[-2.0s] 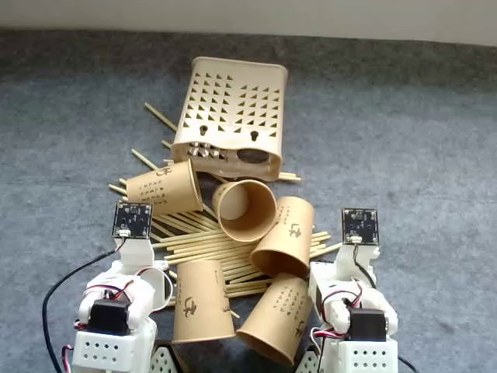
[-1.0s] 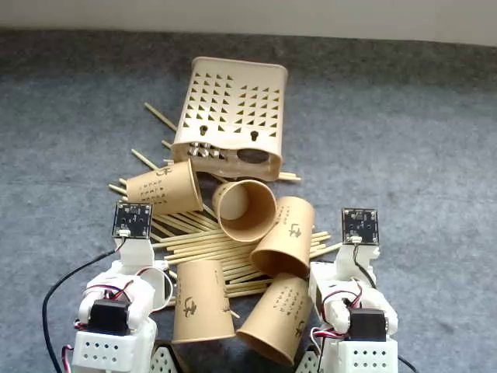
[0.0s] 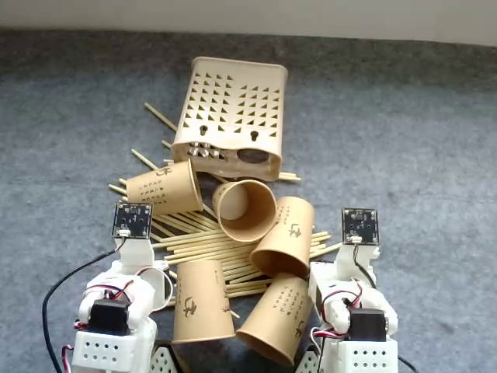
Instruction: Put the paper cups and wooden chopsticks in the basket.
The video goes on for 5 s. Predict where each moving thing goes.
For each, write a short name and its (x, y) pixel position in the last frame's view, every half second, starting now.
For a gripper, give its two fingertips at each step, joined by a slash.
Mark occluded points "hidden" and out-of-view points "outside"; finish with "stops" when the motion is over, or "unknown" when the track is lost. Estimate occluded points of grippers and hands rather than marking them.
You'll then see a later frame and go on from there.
brown paper cup: (244, 210) (244, 210) (244, 210) (245, 212) (245, 215) (245, 215) (245, 215) (245, 215) (242, 218) (233, 226) (232, 227)
right gripper: (333, 268)/(341, 268) (333, 268)/(341, 268) (332, 266)/(339, 266) (341, 239)/(348, 240) (337, 210)/(343, 210) (318, 194)/(325, 193) (295, 182)/(308, 178) (278, 167)/(302, 161) (272, 158)/(300, 152) (273, 161)/(298, 154) (281, 157)/(305, 151)

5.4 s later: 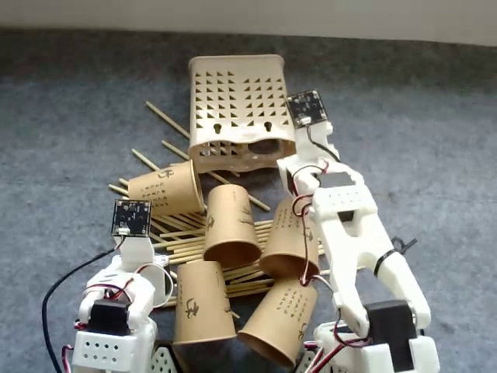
beige plastic basket: (241, 113) (241, 113) (240, 115) (239, 122) (243, 137) (248, 151) (253, 164) (268, 145) (272, 121) (273, 110) (273, 109)
brown paper cup: (231, 227) (231, 227) (231, 227) (232, 229) (236, 239) (239, 249) (244, 257) stops
brown paper cup: (167, 191) (167, 191) (167, 192) (169, 196) (174, 205) (180, 214) (184, 221) stops
brown paper cup: (290, 239) (290, 239) (290, 239) (292, 239) (299, 241) (307, 243) (314, 247) (333, 257) (354, 262) (351, 261) (348, 260)
brown paper cup: (203, 303) (203, 303) (203, 303) (203, 305) (203, 314) (202, 322) (201, 329) stops
right gripper: (287, 153)/(310, 149) (285, 150)/(310, 146) (282, 144)/(304, 141) (289, 151)/(297, 150) (298, 157)/(306, 156) (307, 163)/(314, 162) (316, 168)/(323, 167) (329, 140)/(336, 139) (330, 104)/(337, 104) (329, 88)/(335, 88) (328, 85)/(335, 85)

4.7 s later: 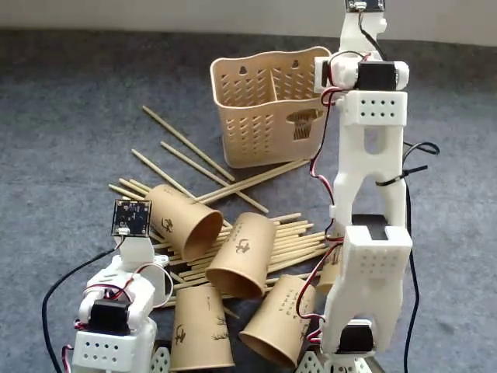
beige plastic basket: (273, 107) (273, 110) (271, 105) (272, 112) (273, 119) (273, 121) (273, 115) (273, 110) stops
right gripper: (328, 84)/(335, 83) (328, 86)/(335, 85) (326, 81)/(333, 80) (326, 96)/(335, 96) (326, 111)/(337, 111) (325, 115)/(342, 117) (323, 103)/(343, 104) (328, 85)/(349, 85) (321, 129)/(341, 127) (290, 203)/(310, 194) (251, 266)/(264, 250)

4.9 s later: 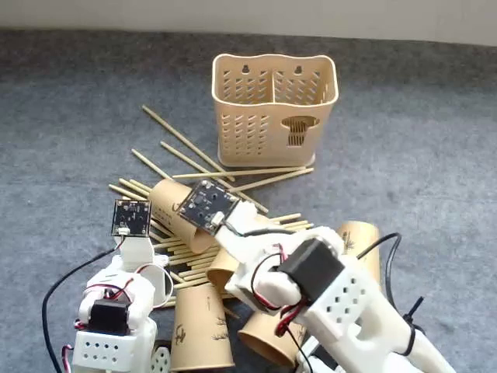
brown paper cup: (244, 256) (244, 256) (247, 232) (250, 232) (252, 225) (254, 218) (255, 214) (247, 220) (241, 213) (259, 173) (290, 122)
brown paper cup: (189, 214) (189, 214) (189, 208) (189, 208) (189, 208) (189, 208) (189, 208) (173, 211) (149, 214) stops
right gripper: (253, 263)/(266, 248) (241, 277)/(253, 260) (256, 263)/(269, 249) (262, 258)/(278, 242) (262, 250)/(283, 232) (262, 242)/(288, 223) (262, 237)/(292, 213) (262, 235)/(283, 215) (269, 220)/(275, 216) (291, 186)/(298, 182) (321, 140)/(329, 137)

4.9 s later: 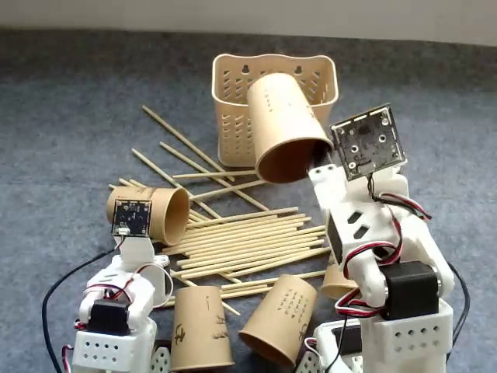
brown paper cup: (288, 129) (298, 93) (311, 91) (302, 89) stops
left gripper: (143, 263)/(151, 264) (143, 263)/(151, 264) (143, 263)/(151, 264) (143, 263)/(151, 264) (143, 263)/(151, 264) (143, 263)/(151, 264) (143, 263)/(151, 264) (141, 263)/(149, 264) (131, 257)/(139, 259) (119, 239)/(129, 242) (113, 224)/(135, 228)
right gripper: (319, 148)/(327, 145) (330, 111)/(338, 108) (336, 99)/(344, 96) (328, 88)/(339, 86) (322, 91)/(342, 88) (321, 99)/(344, 96) (310, 121)/(332, 117) (292, 173)/(314, 166) (301, 214)/(322, 209) (317, 218)/(338, 215) (327, 216)/(347, 217)

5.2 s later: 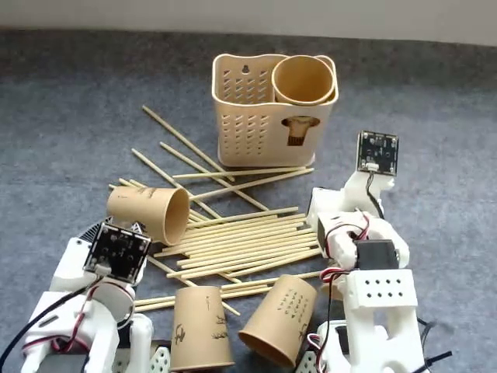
brown paper cup: (149, 214) (149, 214) (149, 214) (145, 212) (133, 206) (147, 183) (166, 156) (194, 125) (247, 87) (286, 74) (314, 75)
left gripper: (111, 218)/(137, 223) (118, 215)/(147, 224) (132, 220)/(161, 231) (134, 223)/(157, 232) (135, 226)/(145, 230) (140, 198)/(147, 200) (146, 161)/(153, 163) (163, 124)/(169, 126) (212, 88)/(218, 91) (254, 66)/(259, 68) (286, 61)/(291, 63)
right gripper: (331, 215)/(351, 218) (331, 215)/(351, 218) (331, 215)/(351, 218) (331, 215)/(351, 218) (331, 215)/(351, 218) (337, 211)/(357, 214) (345, 206)/(364, 211) (351, 200)/(370, 207) stops

